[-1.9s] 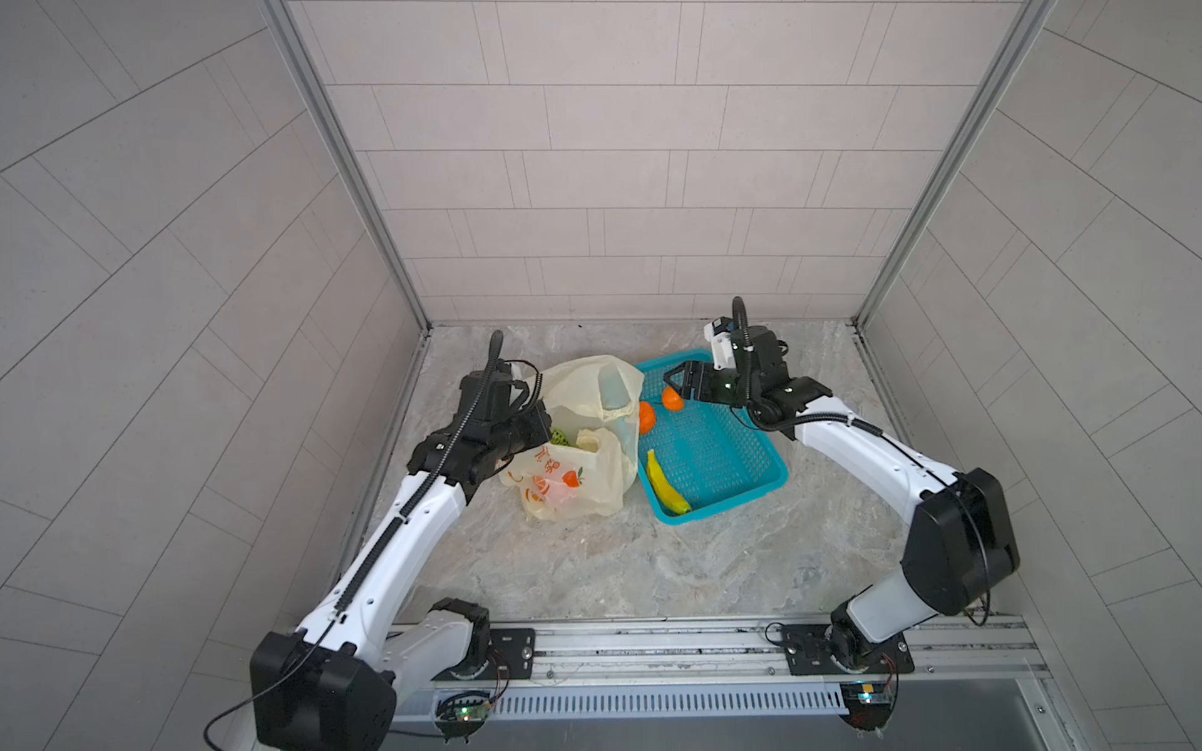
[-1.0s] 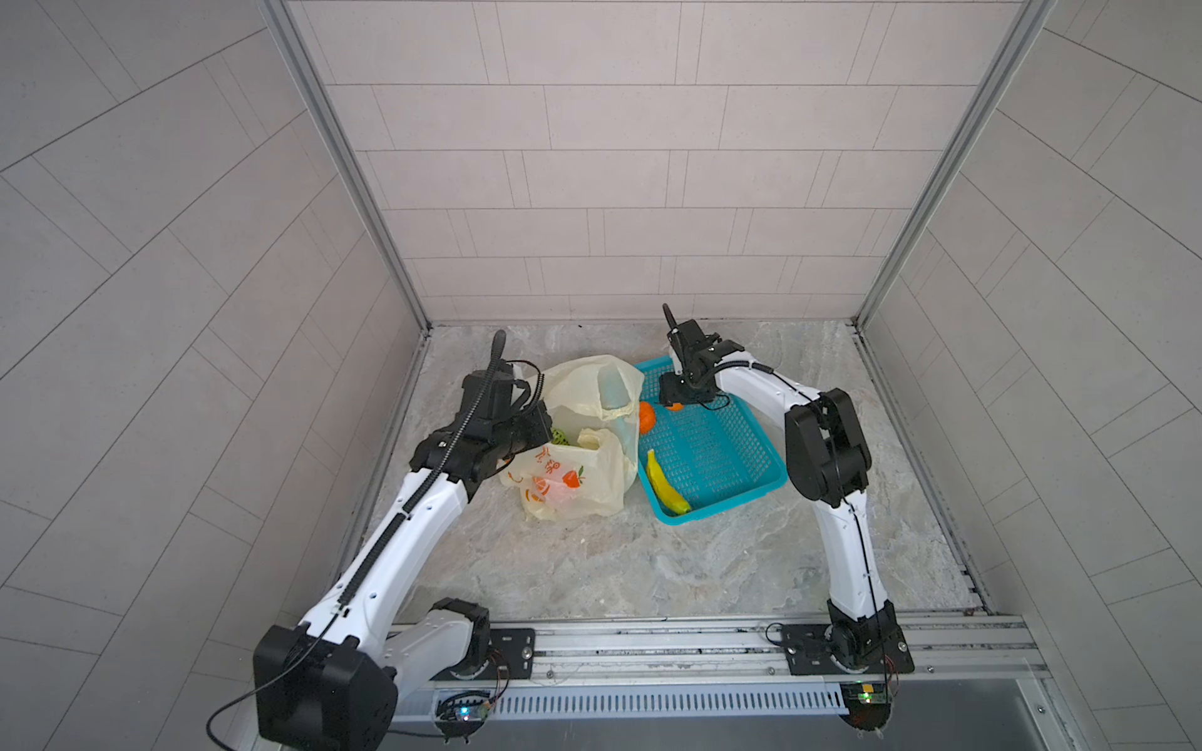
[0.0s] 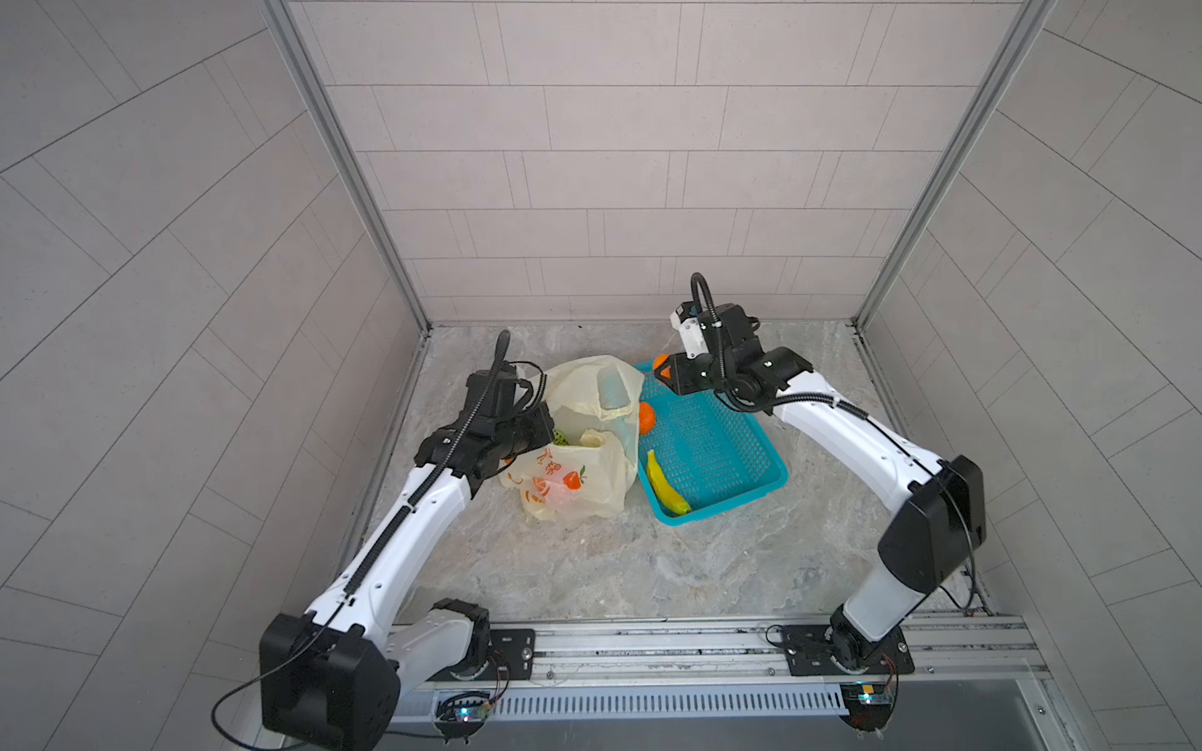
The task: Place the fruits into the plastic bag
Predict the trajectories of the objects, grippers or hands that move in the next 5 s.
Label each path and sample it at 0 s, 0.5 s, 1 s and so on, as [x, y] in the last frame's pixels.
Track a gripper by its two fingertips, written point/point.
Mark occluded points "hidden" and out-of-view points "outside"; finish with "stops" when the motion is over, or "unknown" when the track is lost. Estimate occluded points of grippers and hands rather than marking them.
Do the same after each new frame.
small orange: [665, 366] [565, 426] hidden hidden hidden hidden hidden hidden hidden hidden hidden
yellow banana: [663, 484] [663, 484] [663, 484] [663, 484] [663, 484] [666, 484] [676, 460] [623, 425] [581, 417] [574, 433] [580, 420]
right gripper: [655, 368]/[667, 385] [565, 419]/[560, 439] [562, 425]/[564, 445] [635, 395]/[645, 422] [654, 446]/[669, 465] [658, 480]/[674, 492] [672, 467]/[689, 477] [627, 442]/[643, 448] [592, 438]/[608, 441] [581, 446]/[596, 450] [578, 413]/[590, 425]

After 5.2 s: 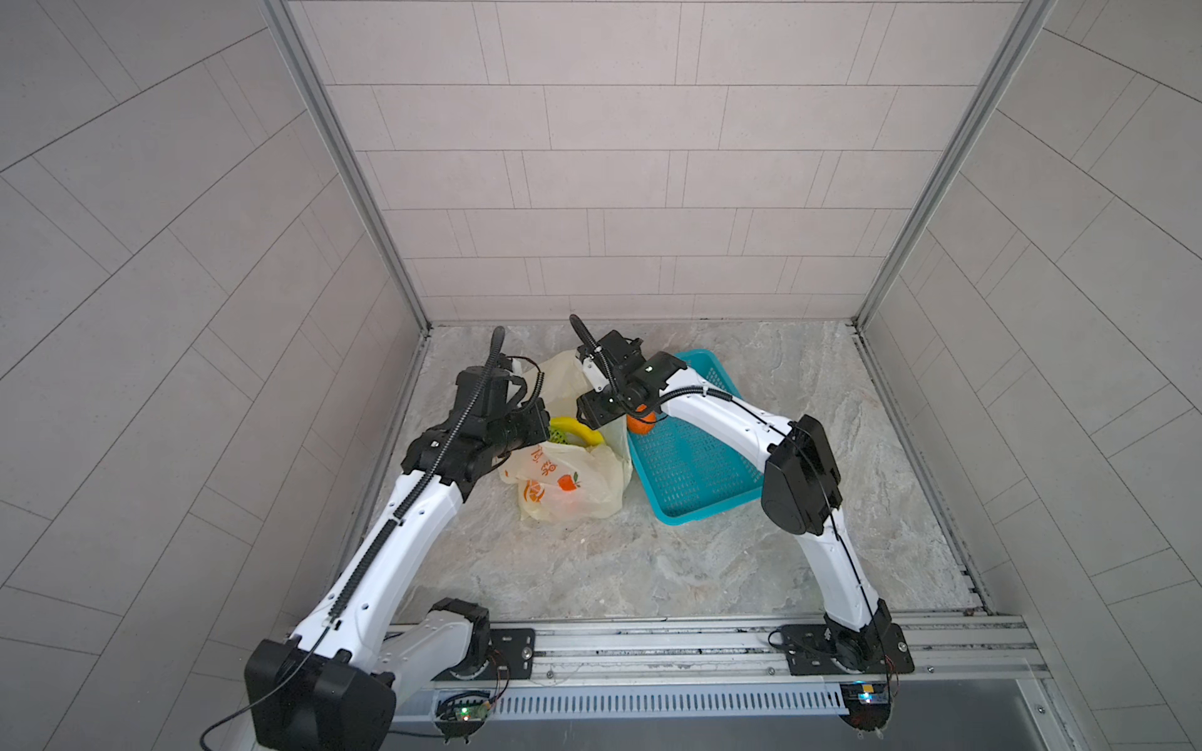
large orange: [642, 419] [642, 419] [642, 420] [641, 418] [640, 403] [625, 397] [582, 419] [576, 433] stops
left gripper: [545, 439]/[548, 436] [545, 439]/[548, 436] [545, 440]/[548, 436] [545, 441]/[548, 437] [545, 441]/[548, 437] [544, 441]/[548, 437] [543, 441]/[547, 437] [543, 441]/[547, 437] [541, 447]/[545, 443] [533, 450]/[539, 445] [516, 458]/[529, 446]
right gripper: [577, 407]/[588, 426] [630, 396]/[644, 417] [643, 396]/[656, 413] [629, 404]/[640, 422] [631, 395]/[641, 411] [615, 391]/[624, 408] [569, 412]/[574, 433] [576, 443]/[577, 464] [591, 469]/[596, 488] [601, 439]/[611, 457] [595, 414]/[609, 428]

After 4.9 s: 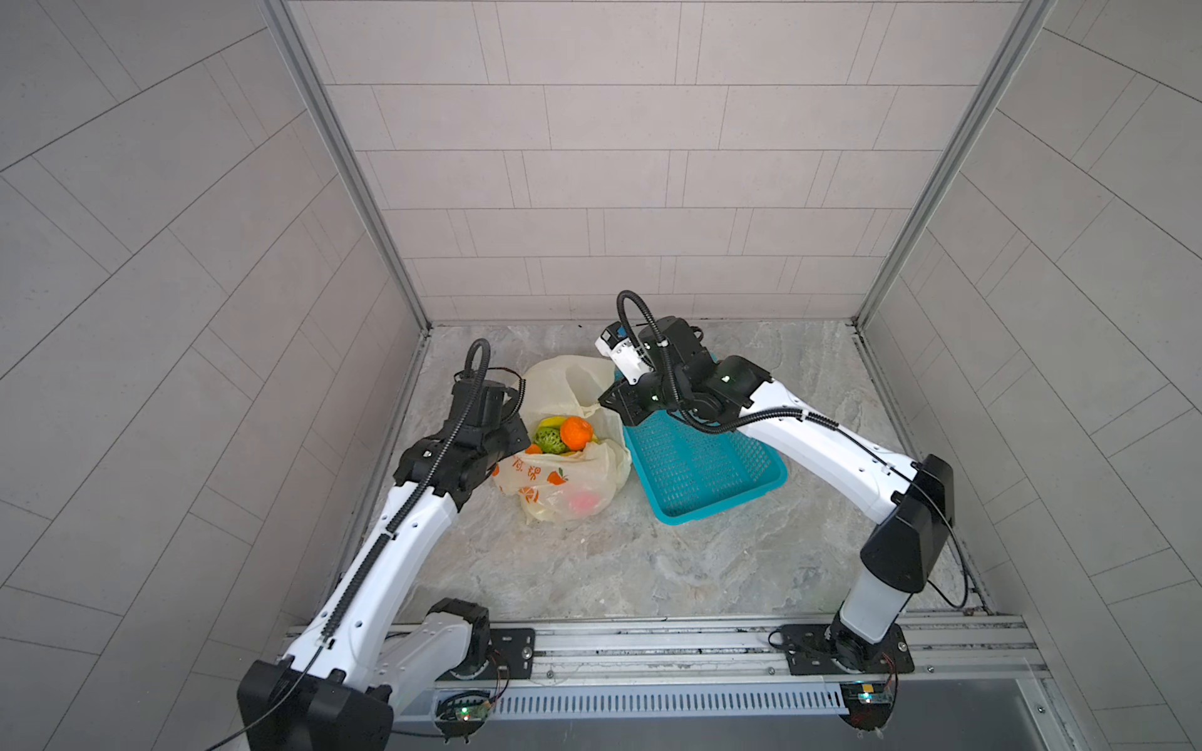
left gripper: [518, 456]/[530, 445] [507, 466]/[526, 452] [507, 466]/[526, 454] [508, 473]/[526, 461] [511, 490]/[526, 479] [515, 503]/[528, 492] [516, 501]/[528, 492] [527, 484]/[534, 478] [541, 466]/[547, 458] stops
right gripper: [599, 400]/[614, 415] [580, 471]/[588, 483] [584, 456]/[594, 466] [583, 436]/[592, 444] [580, 464]/[588, 471] [590, 483]/[597, 492] [584, 484]/[594, 492] [573, 453]/[579, 459] [580, 465]/[586, 473] [577, 475]/[584, 484] [570, 480]/[577, 486]

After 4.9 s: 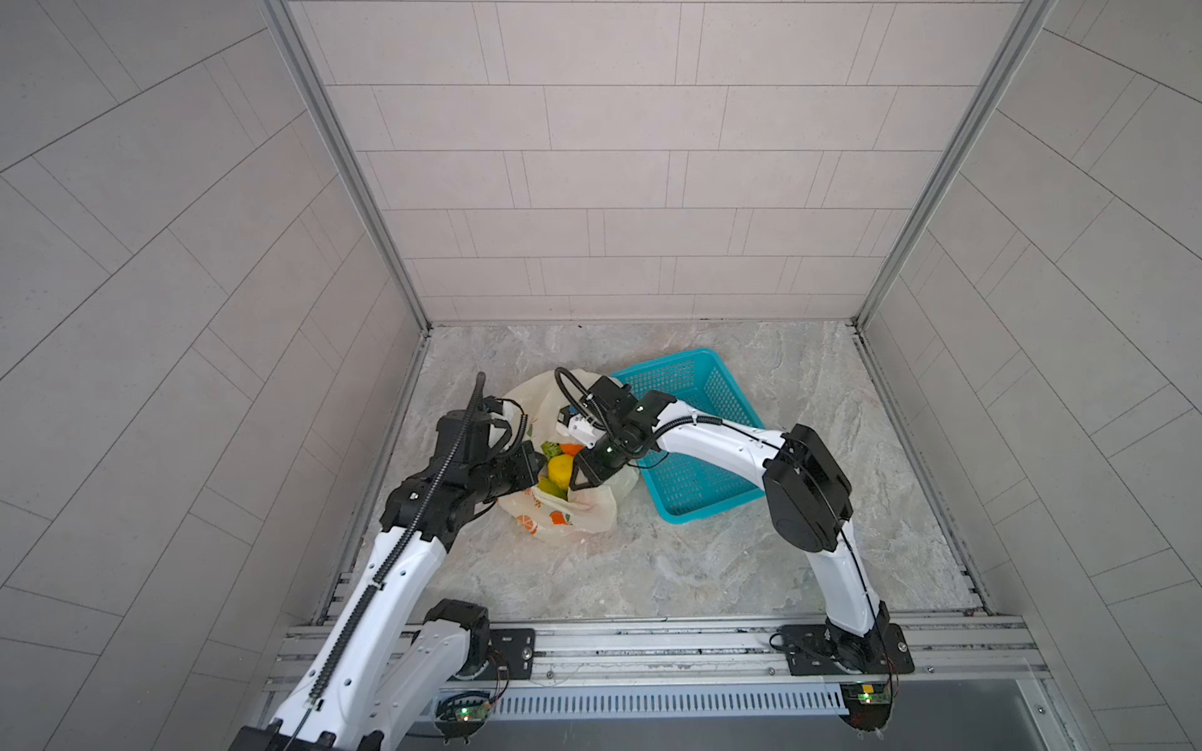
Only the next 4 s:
large orange: [573, 452] [569, 445] hidden [564, 421] [558, 421] [558, 421] [561, 420] stops
cream plastic bag: [567, 452] [566, 450] [557, 436] [560, 430] [554, 430] [562, 429] [569, 426] stops
left gripper: [543, 466]/[548, 460] [535, 469]/[541, 462] [534, 464]/[542, 457] [544, 437]/[553, 425] [486, 416]/[501, 412] [407, 471]/[420, 487] [431, 445]/[441, 467] [442, 445]/[447, 466] [448, 443]/[452, 466]
right gripper: [569, 484]/[577, 490] [572, 450]/[576, 454] [571, 367]/[573, 371] [626, 336]/[630, 349] [724, 388]/[735, 420] [770, 425]/[772, 451] stops

